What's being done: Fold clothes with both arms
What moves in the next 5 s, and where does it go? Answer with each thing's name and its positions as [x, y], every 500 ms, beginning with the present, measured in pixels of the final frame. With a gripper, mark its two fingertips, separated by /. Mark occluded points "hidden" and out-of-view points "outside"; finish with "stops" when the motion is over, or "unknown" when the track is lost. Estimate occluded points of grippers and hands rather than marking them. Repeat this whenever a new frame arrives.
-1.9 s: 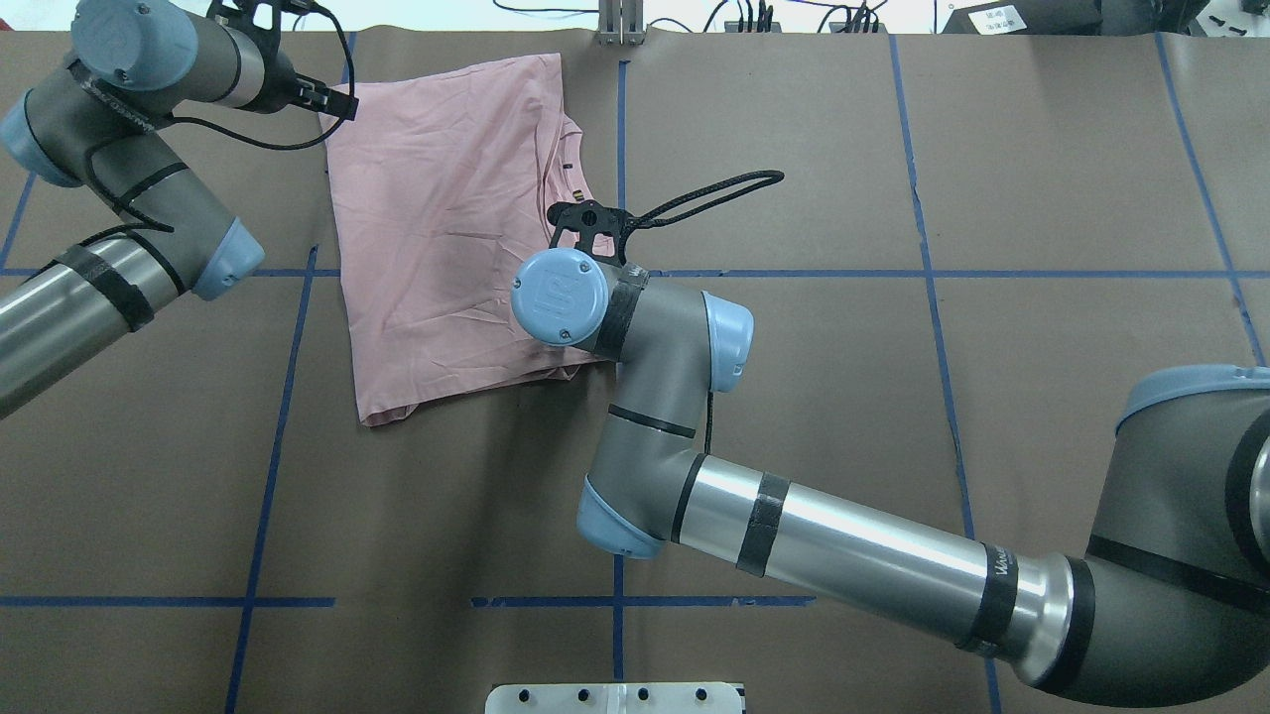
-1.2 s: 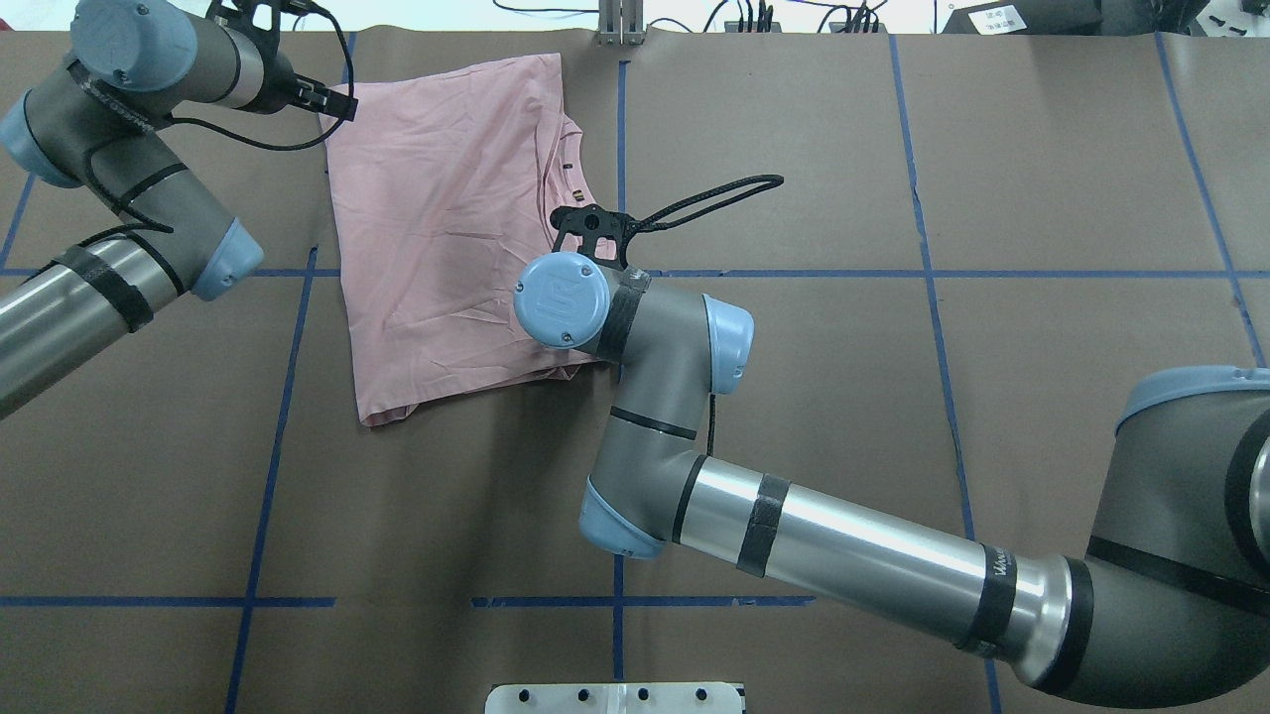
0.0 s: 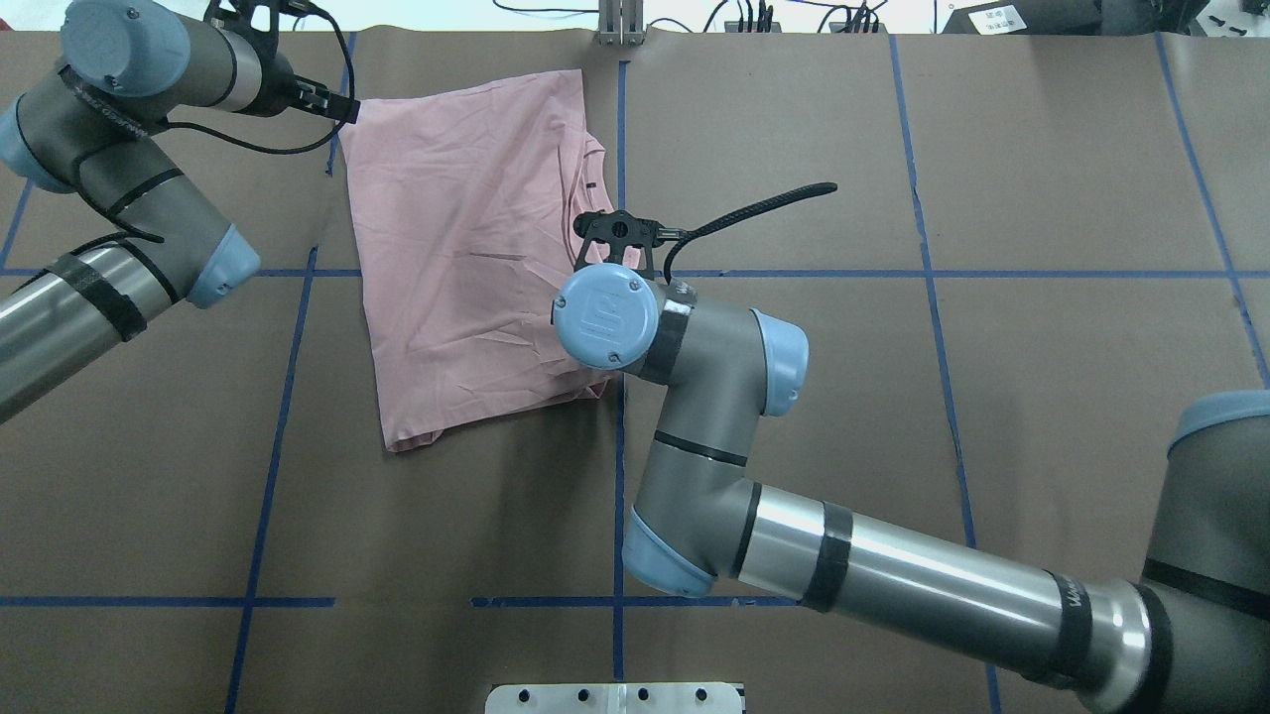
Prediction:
pink shirt: [484, 260] [535, 319] [572, 368] [599, 403] stops
robot's left gripper: [291, 84]/[356, 110] [325, 108]/[388, 130] [377, 186]/[439, 198] [394, 362]/[462, 366] [427, 503]/[495, 493] [451, 569]/[495, 559] [464, 609]/[505, 601] [477, 618]/[506, 612] [475, 613]/[508, 607] [478, 610]/[504, 605] [491, 599]/[492, 599]
robot's right gripper: [611, 323]/[614, 324] [668, 417]/[671, 418] [713, 487]/[716, 487] stops

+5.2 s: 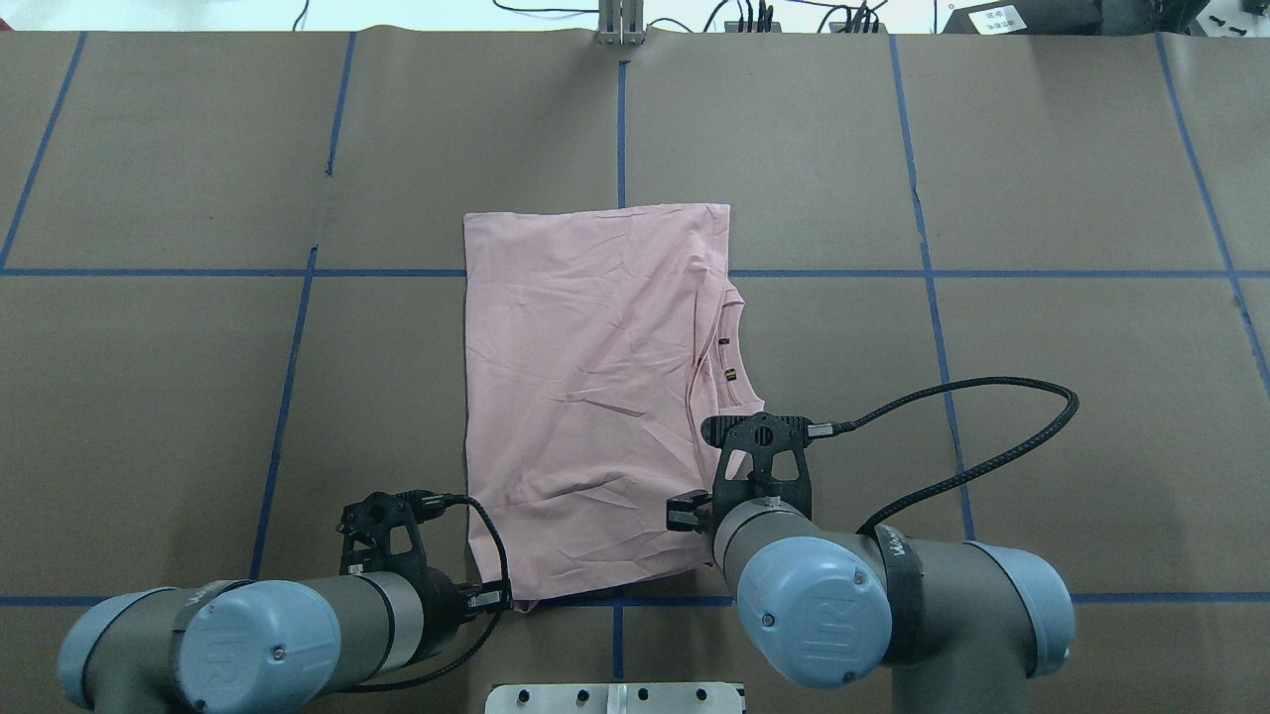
pink shirt: [599, 403] [608, 405] [617, 407] [623, 406] [625, 396] [626, 385] stops
robot's left gripper: [492, 594]/[493, 594] [478, 611]/[479, 611] [484, 551]/[485, 551] [494, 416]/[496, 416] [496, 321]/[498, 321] [466, 263]/[505, 264] [428, 253]/[501, 259] [297, 210]/[377, 234] outside/[44, 157] outside outside
robot's right gripper: [716, 493]/[720, 493] [747, 509]/[751, 509] [752, 510]/[756, 510] [749, 417]/[753, 417] [723, 332]/[727, 332] [694, 268]/[729, 270] [675, 253]/[747, 254] [804, 196]/[882, 186] [1130, 147]/[1212, 114] outside outside

